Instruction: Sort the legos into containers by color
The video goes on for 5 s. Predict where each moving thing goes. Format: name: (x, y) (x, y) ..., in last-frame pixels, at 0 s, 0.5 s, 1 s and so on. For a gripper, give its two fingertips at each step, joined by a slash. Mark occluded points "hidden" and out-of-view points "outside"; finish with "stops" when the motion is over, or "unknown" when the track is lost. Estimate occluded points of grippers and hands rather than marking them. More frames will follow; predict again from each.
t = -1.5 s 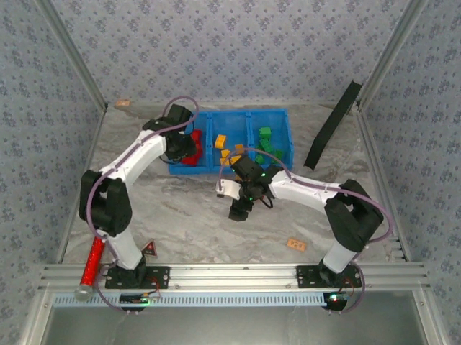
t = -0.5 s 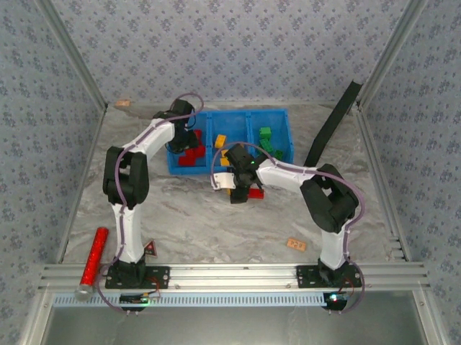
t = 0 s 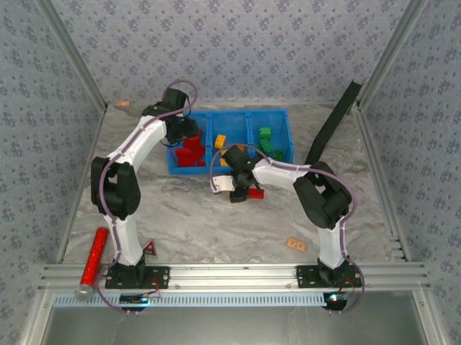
orange lego brick: (233, 191) hidden hidden hidden hidden hidden hidden (233, 132) stops
robot's left gripper: (180, 138)/(193, 133) (173, 133)/(187, 128) (166, 156)/(182, 154) (166, 177)/(184, 179) (213, 195)/(228, 206) (245, 193)/(253, 210) (255, 188)/(259, 207) (261, 184)/(263, 202) (259, 186)/(261, 203) (259, 190)/(260, 203) (255, 197)/(257, 204)
robot's right gripper: (233, 198)/(231, 185) (232, 196)/(231, 190) (228, 181)/(228, 174) (224, 136)/(225, 130) (229, 140)/(230, 135) (228, 145)/(231, 133) (227, 147)/(233, 124) (235, 136)/(243, 111) (256, 112)/(273, 89) (264, 113)/(284, 91) (269, 112)/(289, 89)

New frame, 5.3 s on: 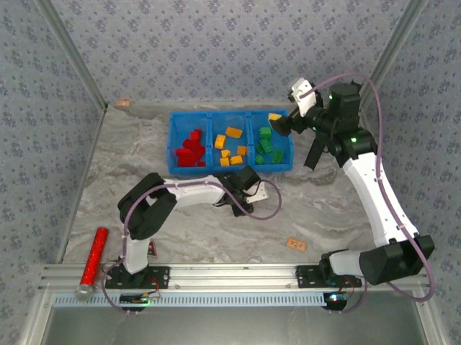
robot's left gripper: (245, 204)/(247, 210) (213, 173)/(218, 179) (190, 138)/(196, 141) (188, 138)/(194, 140) (189, 137)/(196, 138) (188, 136)/(198, 138) (187, 138)/(197, 141) (187, 136)/(197, 138) (187, 136)/(197, 138) (184, 134)/(195, 136) (169, 136)/(183, 139)
robot's right gripper: (271, 114)/(293, 93) (260, 170)/(281, 165) (249, 187)/(272, 188) (239, 179)/(262, 178) (233, 176)/(256, 174) (232, 176)/(253, 174) (232, 182)/(253, 177) (236, 182)/(256, 178) (238, 182)/(253, 179) (247, 189)/(262, 186) (234, 144)/(249, 138)

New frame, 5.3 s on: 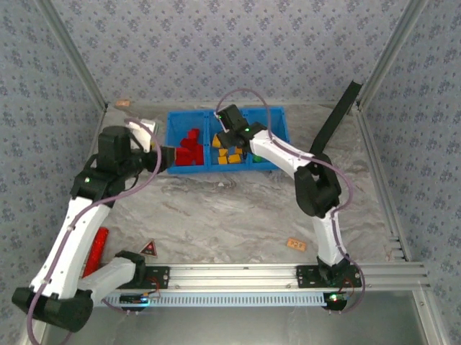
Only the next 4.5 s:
robot's left gripper: (154, 145)/(172, 149) (141, 167)/(161, 172) (138, 175)/(159, 179) (136, 170)/(159, 174) (119, 162)/(150, 159) (117, 183)/(143, 177) (126, 169)/(151, 166) stops
robot's right gripper: (225, 137)/(238, 130) (221, 138)/(232, 129) (220, 140)/(234, 129) (222, 136)/(237, 125) (253, 143)/(278, 129) (286, 175)/(313, 170) (302, 173)/(328, 172) (304, 166)/(329, 165) (307, 163)/(331, 163) (306, 162)/(331, 163)

